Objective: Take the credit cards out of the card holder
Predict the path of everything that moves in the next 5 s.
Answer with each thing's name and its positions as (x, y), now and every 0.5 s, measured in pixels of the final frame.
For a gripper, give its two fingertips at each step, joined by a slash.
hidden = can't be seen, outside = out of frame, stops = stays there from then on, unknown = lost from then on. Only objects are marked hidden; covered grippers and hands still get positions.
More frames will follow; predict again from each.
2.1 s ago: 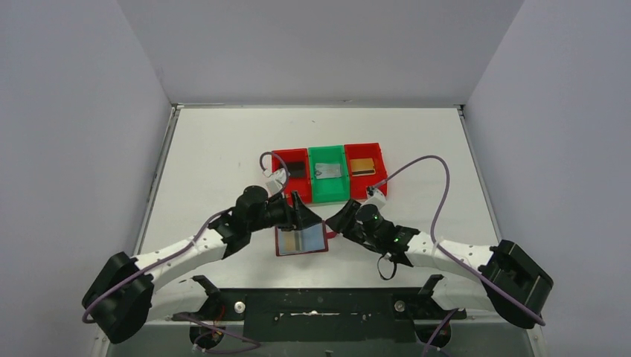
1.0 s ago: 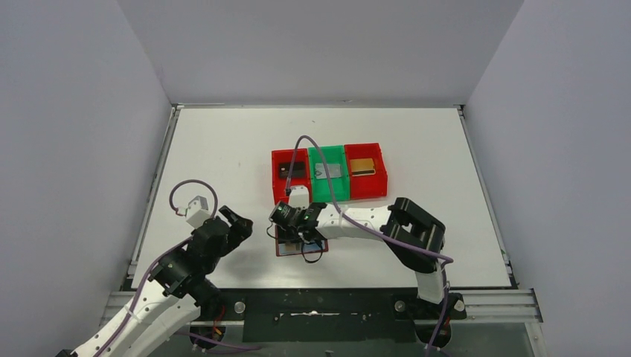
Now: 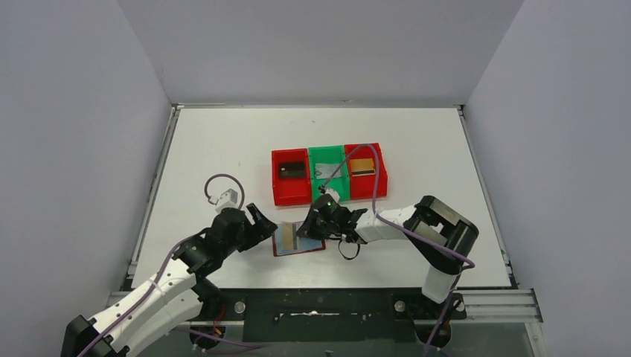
gold credit card: (288, 237) (291, 237) (291, 237) (291, 237) (297, 234) (306, 235) stops
robot's left gripper: (260, 235)/(276, 226) (281, 233)/(294, 226) (286, 236)/(298, 230) (283, 237)/(297, 230) (297, 235)/(306, 231) (304, 237)/(312, 233) (299, 225)/(309, 221) (288, 233)/(299, 228) (292, 237)/(303, 232) (297, 236)/(309, 233) (299, 236)/(311, 233)
robot's right gripper: (299, 234)/(299, 234) (301, 234)/(301, 234) (302, 234)/(302, 234) (302, 234)/(302, 234) (301, 233)/(302, 234) (318, 222)/(324, 226) (327, 222)/(331, 224) (309, 230)/(311, 230) (313, 234)/(315, 235) stops

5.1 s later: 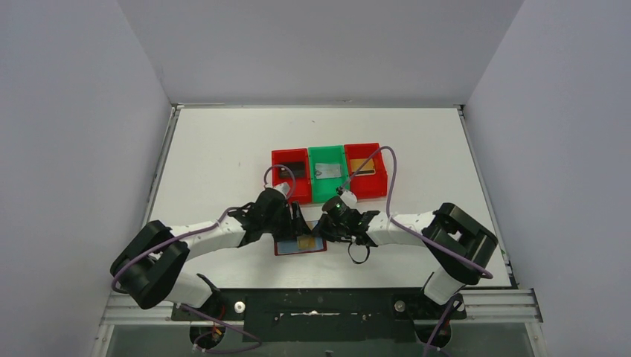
gold credit card: (307, 236) (306, 236) (302, 236) (300, 236) (304, 236) (303, 236) (299, 235) (292, 234) (284, 229) (279, 224) (273, 218)
robot's left gripper: (299, 236)/(311, 233) (300, 241)/(303, 240) (299, 240)/(299, 240) (295, 240)/(296, 240) (298, 241)/(301, 240) (301, 239)/(301, 239) (295, 238)/(295, 238) (290, 237)/(290, 237) (279, 229)/(279, 229) (269, 226)/(269, 226) (271, 224)/(271, 224)
robot's right gripper: (313, 233)/(314, 233) (313, 233)/(314, 233) (313, 233)/(313, 233) (312, 232)/(313, 233) (312, 232)/(313, 233) (312, 232)/(313, 233) (316, 233)/(318, 233) (316, 229)/(319, 229) (299, 231)/(302, 231) (297, 232)/(300, 232) (302, 217)/(309, 217)

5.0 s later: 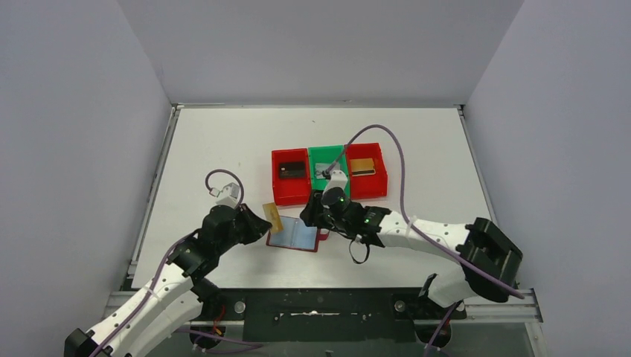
gold credit card: (273, 218) (283, 208) (293, 203) (300, 204) (302, 202) (303, 200) (305, 199) (310, 196) (355, 169) (362, 167) hidden
robot's left gripper: (271, 224)/(271, 224) (277, 215)/(277, 215) (291, 212)/(291, 212) (295, 212)/(295, 212) (296, 209)/(296, 209) (297, 208)/(297, 208) (299, 207)/(299, 207) (286, 209)/(296, 209) (248, 199)/(272, 194) (217, 199)/(241, 189) (219, 196)/(243, 188)
robot's right gripper: (302, 215)/(310, 215) (320, 195)/(334, 195) (304, 206)/(309, 203) (303, 208)/(303, 206) (307, 202)/(307, 201) (310, 200)/(309, 199) (310, 201)/(309, 200) (316, 196)/(316, 196) (361, 168)/(361, 168) (371, 164)/(371, 164) (370, 170)/(370, 170)

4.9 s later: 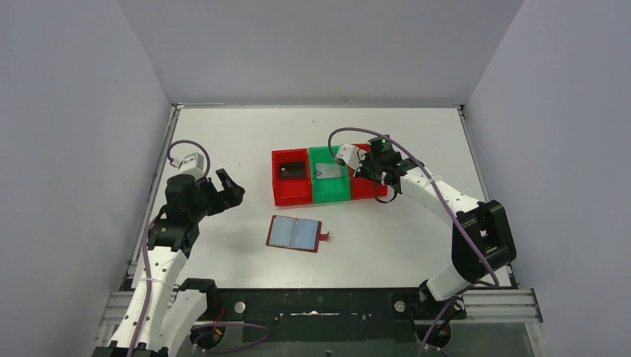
robot's left gripper: (218, 196)/(243, 189) (219, 195)/(243, 188) (220, 195)/(245, 189) (220, 195)/(245, 189) (221, 195)/(245, 190) (222, 195)/(246, 190) (216, 194)/(241, 188) (207, 194)/(233, 186) stops
robot's right gripper: (371, 170)/(371, 170) (367, 165)/(367, 165) (362, 152)/(362, 152) (360, 154)/(360, 154) (362, 162)/(363, 158) (365, 156)/(367, 148) (351, 148)/(369, 146) (331, 190)/(358, 200) (287, 206)/(312, 211) (278, 224)/(300, 225) (274, 228)/(297, 228)

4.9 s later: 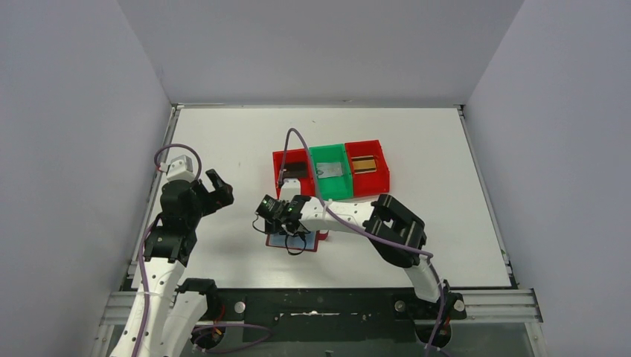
red card holder with clear sleeves: (294, 234) (294, 234) (299, 238) (305, 239) (309, 241) stops
robot's left gripper: (203, 196)/(230, 186) (204, 196)/(230, 186) (205, 196)/(232, 186) (216, 195)/(240, 189) (279, 215)/(293, 217) (299, 233)/(314, 232) (300, 239)/(312, 236) (316, 243)/(324, 241) (331, 239)/(337, 238) (263, 211)/(277, 205) (236, 228)/(254, 218)
robot's right gripper: (274, 228)/(296, 228) (278, 229)/(293, 228) (293, 234)/(301, 233) (305, 236)/(309, 235) (309, 236)/(312, 236) (312, 237)/(315, 237) (317, 234)/(319, 235) (317, 233)/(322, 235) (345, 214)/(359, 223) (317, 217)/(336, 220) (290, 235)/(310, 234)

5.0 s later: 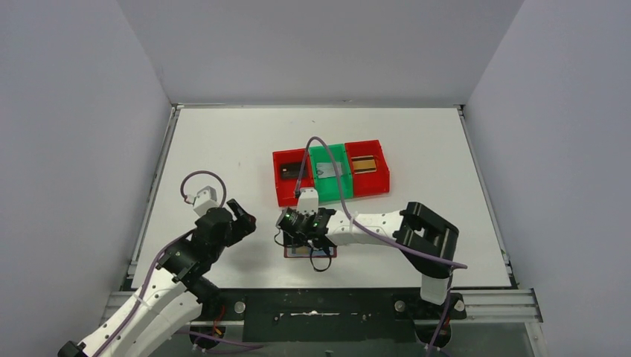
robot's left gripper: (236, 228)/(253, 218) (236, 228)/(254, 218) (250, 228)/(267, 219) (257, 228)/(274, 220) (238, 222)/(254, 212) (237, 225)/(253, 214) (245, 226)/(262, 216) (263, 229)/(279, 221) (280, 232)/(294, 226) (292, 234)/(299, 231) (293, 239)/(293, 238)
robot's right gripper: (290, 236)/(311, 235) (295, 235)/(304, 235) (303, 234)/(303, 234) (299, 233)/(305, 233) (290, 239)/(307, 237) (292, 237)/(299, 236) (296, 235)/(296, 235) (301, 237)/(301, 237) stops

